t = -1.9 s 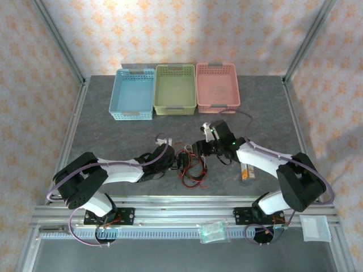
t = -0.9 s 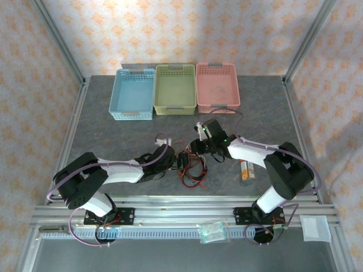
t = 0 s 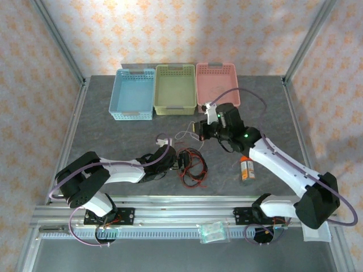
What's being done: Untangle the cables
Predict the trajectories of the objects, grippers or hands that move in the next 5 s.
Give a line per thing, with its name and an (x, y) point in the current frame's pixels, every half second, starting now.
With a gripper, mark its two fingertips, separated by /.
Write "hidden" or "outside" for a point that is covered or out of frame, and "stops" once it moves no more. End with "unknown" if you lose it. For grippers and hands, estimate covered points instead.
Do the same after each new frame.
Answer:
thin white cable: (189, 134) (193, 121) (203, 106) (201, 89) (203, 82) (209, 86) (216, 92) stops
robot's left gripper: (170, 158)/(186, 157) (169, 158)/(186, 157) (164, 129)/(183, 131) (170, 105)/(190, 105) (182, 90)/(201, 89) (180, 91)/(199, 88) (174, 105)/(192, 103) (174, 127)/(192, 128) (171, 153)/(186, 157) (177, 165)/(188, 168) (182, 165)/(187, 167)
robot's right gripper: (194, 125)/(194, 125) (203, 113)/(203, 113) (214, 100)/(214, 100) (212, 77)/(212, 77) (210, 64)/(210, 64) (213, 74)/(213, 74) (214, 77)/(220, 80) (209, 99)/(216, 101) (212, 135)/(217, 136) (210, 139)/(214, 140) (211, 139)/(215, 141)

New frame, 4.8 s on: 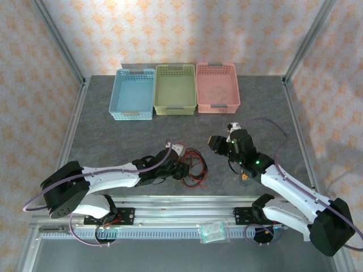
short red cable: (192, 168) (192, 165) (191, 162) (191, 159) (191, 153) (190, 146) (190, 141) (190, 140) (190, 137) (193, 126) (201, 102)
short black cable: (193, 167) (193, 167) (193, 167) (193, 167) (192, 165) (191, 164) (191, 160) (191, 160) (191, 158) (189, 155) (188, 156)
long red cable: (184, 164) (184, 164) (184, 164) (184, 163) (182, 162) (181, 160) (181, 158) (181, 158) (182, 156) (181, 153) (179, 153)
coiled black cable: (192, 165) (192, 165) (193, 165) (193, 164) (192, 162) (192, 160) (192, 157) (192, 157) (192, 156) (190, 153) (188, 154)
robot's left gripper: (181, 165)/(188, 168) (183, 164)/(183, 164) (186, 149)/(186, 149) (190, 138)/(190, 138) (194, 125)/(194, 125) (195, 113)/(195, 113) (192, 107)/(192, 107) (194, 106)/(194, 106) (194, 102)/(194, 102) (195, 96)/(195, 96) (190, 78)/(190, 78)
robot's right gripper: (211, 139)/(215, 141) (209, 139)/(216, 140) (200, 146)/(215, 146) (195, 147)/(207, 147) (190, 145)/(199, 145) (194, 143)/(203, 145) (206, 135)/(219, 134) (192, 141)/(199, 138) (186, 143)/(190, 142) (184, 147)/(188, 147) (185, 150)/(189, 150)

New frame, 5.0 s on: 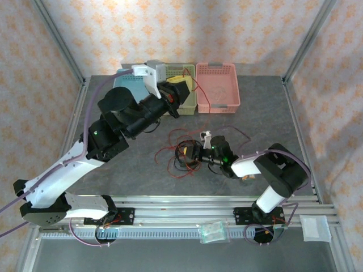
short red cable: (201, 102) (181, 95) (173, 90) (180, 88) (185, 79) (182, 79) (179, 86) (177, 92) stops
robot's left gripper: (189, 78)/(190, 78) (183, 63)/(183, 63) (175, 55)/(175, 55) (183, 54)/(183, 55) (187, 40)/(187, 40) (183, 54)/(183, 54) (175, 77)/(176, 77) (166, 85)/(183, 83) (164, 93)/(184, 93) (162, 126)/(180, 128) (163, 144)/(180, 146)
robot's right gripper: (185, 150)/(189, 150) (187, 148)/(192, 148) (196, 127)/(204, 128) (200, 122)/(210, 124) (198, 110)/(210, 112) (205, 116)/(218, 119) (207, 122)/(220, 125) (211, 126)/(225, 129) (208, 133)/(222, 135) (198, 136)/(212, 139) (193, 137)/(205, 140)

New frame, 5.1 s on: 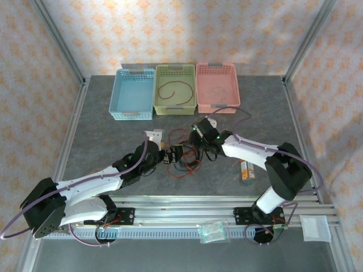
short black cable: (188, 156) (188, 156) (190, 155) (195, 151) (196, 147) (191, 138) (190, 129) (195, 118) (202, 104) (210, 90) (199, 77)
robot's left gripper: (164, 144)/(181, 146) (167, 143)/(184, 146) (170, 143)/(187, 145) (169, 143)/(186, 143) (177, 144)/(193, 145) (181, 146)/(193, 146) (181, 148)/(192, 148) (180, 151)/(190, 151) (180, 152)/(190, 152) (180, 153)/(191, 153) (177, 155)/(188, 156)
robot's right gripper: (193, 138)/(204, 141) (194, 143)/(200, 144) (197, 142)/(198, 142) (201, 133)/(201, 133) (195, 130)/(195, 130) (194, 117)/(194, 117) (201, 108)/(201, 108) (213, 92)/(213, 92) (227, 59)/(227, 59) (240, 35)/(240, 35) (243, 9)/(243, 9)

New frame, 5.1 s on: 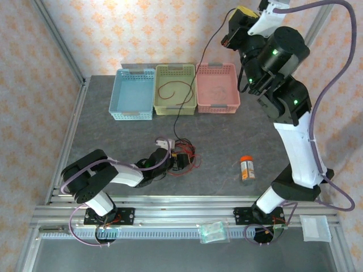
short black cable: (196, 75) (196, 82) (198, 80) (197, 80) (186, 92) (168, 111) (148, 101) (137, 89) (134, 82) (135, 85) (136, 94)
robot's left gripper: (176, 156)/(187, 156) (166, 142)/(183, 144) (168, 123)/(185, 128) (176, 133)/(183, 135) (166, 130)/(166, 131) (146, 126)/(146, 126) (125, 104)/(125, 104) (122, 88)/(122, 88) (125, 79)/(125, 79) (126, 80)/(126, 80) (116, 84)/(133, 78)
robot's right gripper: (238, 9)/(239, 9) (223, 24)/(223, 24) (224, 28)/(224, 28) (231, 26)/(231, 26) (224, 58)/(224, 58) (209, 89)/(209, 89) (178, 91)/(178, 91) (152, 78)/(152, 78) (140, 86)/(146, 86) (151, 84)/(158, 83) (176, 97)/(183, 97)

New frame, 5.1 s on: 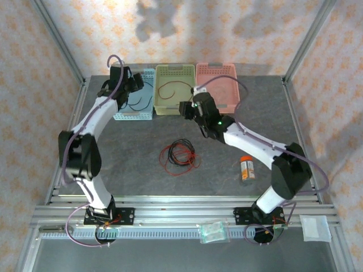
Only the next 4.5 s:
long red cable: (180, 159) (180, 159) (180, 159) (180, 159) (180, 159) (180, 159) (183, 156) (186, 152) stops
robot's left gripper: (119, 84)/(136, 79) (140, 129)/(157, 127) (159, 152)/(174, 152) (168, 161)/(181, 159) (165, 157)/(177, 153) (163, 156)/(175, 153) (164, 148)/(179, 145) (159, 137)/(173, 136) (178, 138)/(189, 143) (185, 139)/(189, 141)
robot's right gripper: (182, 104)/(189, 103) (200, 133)/(207, 133) (200, 158)/(204, 157) (194, 159)/(197, 158) (188, 167)/(193, 165) (191, 164)/(192, 163) (189, 148)/(189, 148) (194, 136)/(194, 136) stops

